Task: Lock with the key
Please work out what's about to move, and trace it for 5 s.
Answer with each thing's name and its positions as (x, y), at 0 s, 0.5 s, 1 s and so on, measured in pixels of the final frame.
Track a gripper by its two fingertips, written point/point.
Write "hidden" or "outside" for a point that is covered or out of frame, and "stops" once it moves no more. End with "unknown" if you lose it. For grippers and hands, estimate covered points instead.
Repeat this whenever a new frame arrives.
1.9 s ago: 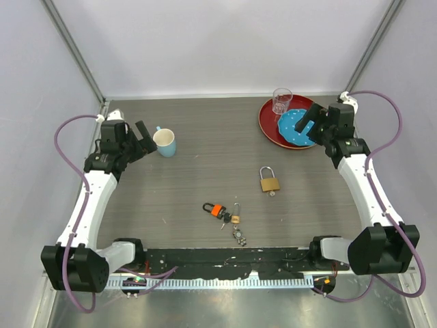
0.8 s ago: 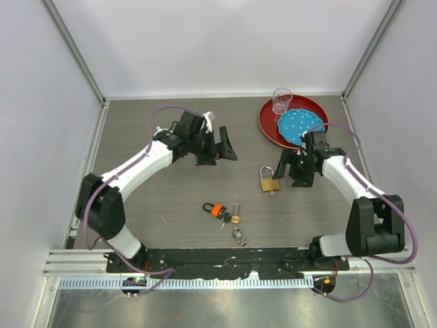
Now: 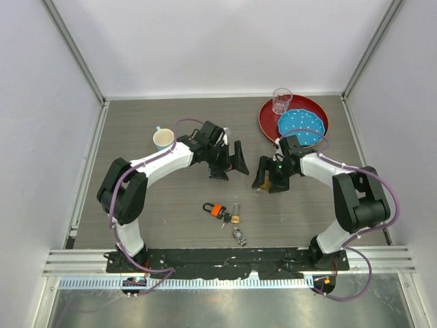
large brass padlock: (265, 181) (261, 181) (258, 181) (253, 178) (253, 173) (256, 171) stops
robot's left gripper: (228, 178)/(248, 172) (226, 176)/(246, 170) (233, 169)/(253, 164) (229, 177)/(249, 172) (218, 169)/(238, 162) (227, 166)/(244, 158) (234, 168)/(247, 160) (239, 163)/(250, 157) (245, 161)/(254, 156) (247, 166)/(254, 163) (248, 165)/(255, 162)
robot's right gripper: (253, 187)/(269, 191) (250, 169)/(266, 174) (265, 180)/(280, 188) (247, 180)/(261, 189) (234, 168)/(248, 177) (260, 154)/(275, 162) (258, 170)/(269, 175) (258, 168)/(269, 174) (260, 158)/(267, 163) (260, 164)/(267, 169) (261, 166)/(265, 169)

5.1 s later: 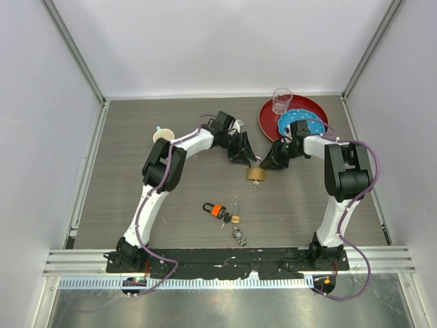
large brass padlock: (256, 171) (255, 169) (256, 169) (239, 141) (232, 126) (227, 140) (229, 150) (234, 156) (234, 156) (233, 154) (230, 147)
robot's left gripper: (250, 164)/(256, 160) (255, 163)/(260, 160) (257, 164)/(257, 164) (243, 137)/(244, 137) (237, 120)/(237, 120) (231, 137)/(232, 137) (236, 147)/(237, 147) (240, 152)/(241, 151) (240, 152)/(240, 152) (241, 149)/(242, 148) (226, 126)/(238, 121)
robot's right gripper: (261, 166)/(264, 168) (261, 166)/(263, 168) (260, 163)/(263, 166) (262, 130)/(271, 137) (261, 117)/(271, 126) (258, 124)/(265, 132) (239, 136)/(245, 140) (239, 138)/(240, 140) (239, 141)/(240, 142) (238, 139)/(238, 139) (233, 134)/(233, 135)

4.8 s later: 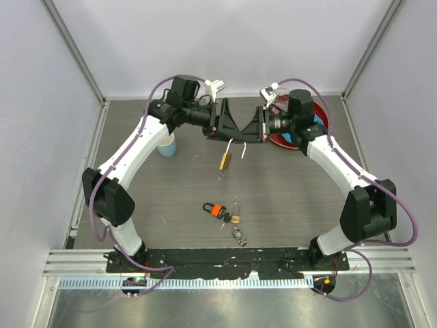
large brass padlock: (231, 154) (226, 131) (244, 111) (245, 111) (248, 114) (248, 116) (239, 124) (229, 139) (226, 145) (227, 142) (233, 122)
robot's left gripper: (233, 140)/(242, 136) (218, 99)/(233, 93) (209, 99)/(224, 97) (231, 108)/(244, 111) (242, 111)/(246, 112) (244, 114)/(246, 114) (238, 117)/(239, 117) (225, 138)/(226, 138) (223, 143)/(224, 143) (225, 141)/(226, 140) (226, 112)/(231, 111)
robot's right gripper: (235, 140)/(235, 140) (232, 117)/(232, 117) (255, 97)/(255, 98) (258, 97)/(258, 98) (259, 97)/(258, 98) (259, 102)/(258, 103) (255, 110)/(258, 120) (243, 115)/(247, 120) (227, 148)/(231, 148) (229, 146)/(230, 146) (228, 129)/(228, 130)

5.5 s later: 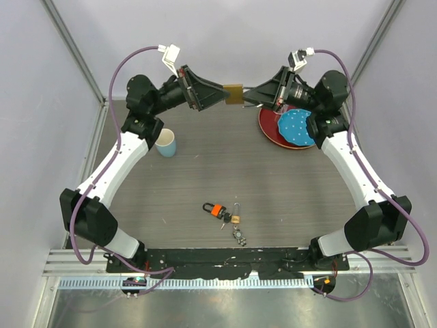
large brass padlock: (242, 95) (241, 94) (241, 93) (241, 98) (241, 99) (240, 101) (241, 103) (241, 105) (241, 107) (237, 109) (232, 107)
robot's left gripper: (224, 87)/(229, 92) (225, 86)/(229, 91) (235, 92)/(237, 96) (237, 91)/(238, 94) (236, 102)/(238, 105) (235, 101)/(238, 106) (234, 102)/(236, 106) (235, 104)/(235, 106) (236, 105)/(236, 107) (233, 109)/(234, 108) (222, 106)/(222, 104)
robot's right gripper: (243, 95)/(243, 96) (245, 93)/(244, 94) (245, 92)/(245, 93) (244, 97)/(244, 98) (245, 97)/(244, 99) (244, 100)/(244, 102) (244, 101)/(244, 103) (244, 101)/(244, 103) (244, 103)/(244, 104) (242, 109)/(243, 117) (242, 107)/(247, 116)

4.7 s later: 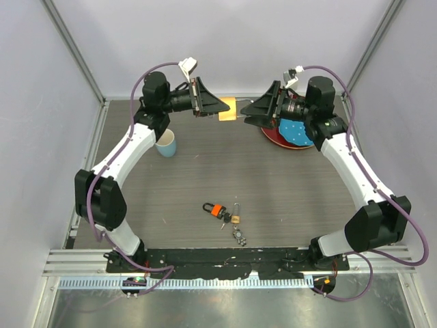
large brass padlock: (234, 109) (231, 106) (229, 104) (226, 107) (223, 116) (224, 120) (225, 120) (226, 120) (227, 120) (232, 122) (235, 120)
robot's left gripper: (228, 108)/(228, 106) (221, 105)/(222, 104) (222, 102)/(223, 101) (219, 107)/(221, 105) (214, 116)/(216, 114) (217, 120)/(219, 118) (218, 121)/(220, 118) (219, 120)/(220, 118) (219, 121)/(221, 118) (227, 123)/(229, 121) (231, 121)/(233, 119)
robot's right gripper: (242, 111)/(245, 119) (241, 106)/(246, 113) (242, 97)/(248, 102) (250, 96)/(258, 100) (240, 114)/(250, 116) (238, 119)/(248, 120) (239, 120)/(248, 121) (238, 122)/(241, 122) (237, 122)/(239, 123) (242, 125)/(245, 126) (246, 123)/(249, 123)

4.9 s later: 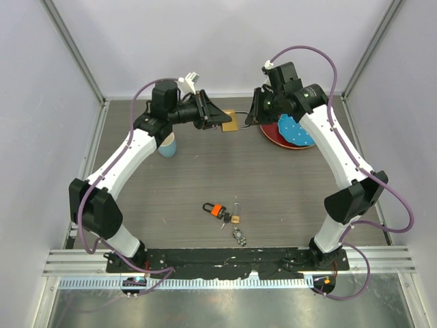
large brass padlock: (235, 120) (238, 120) (240, 119) (243, 118) (244, 117) (246, 116) (246, 113) (249, 107) (252, 100) (254, 98) (255, 99)
robot's left gripper: (230, 121)/(232, 119) (233, 123)/(235, 121) (237, 118)/(239, 116) (239, 119)/(241, 118) (240, 119)/(242, 117) (242, 117)/(243, 116) (242, 116)/(244, 114) (246, 109)/(247, 107) (249, 102)/(250, 100) (252, 101)/(253, 99) (255, 102)/(256, 100)
robot's right gripper: (246, 123)/(248, 123) (248, 124)/(251, 124) (252, 121)/(254, 121) (253, 121)/(256, 122) (253, 120)/(256, 121) (255, 116)/(258, 116) (255, 114)/(258, 114) (257, 107)/(260, 108) (260, 99)/(262, 100) stops

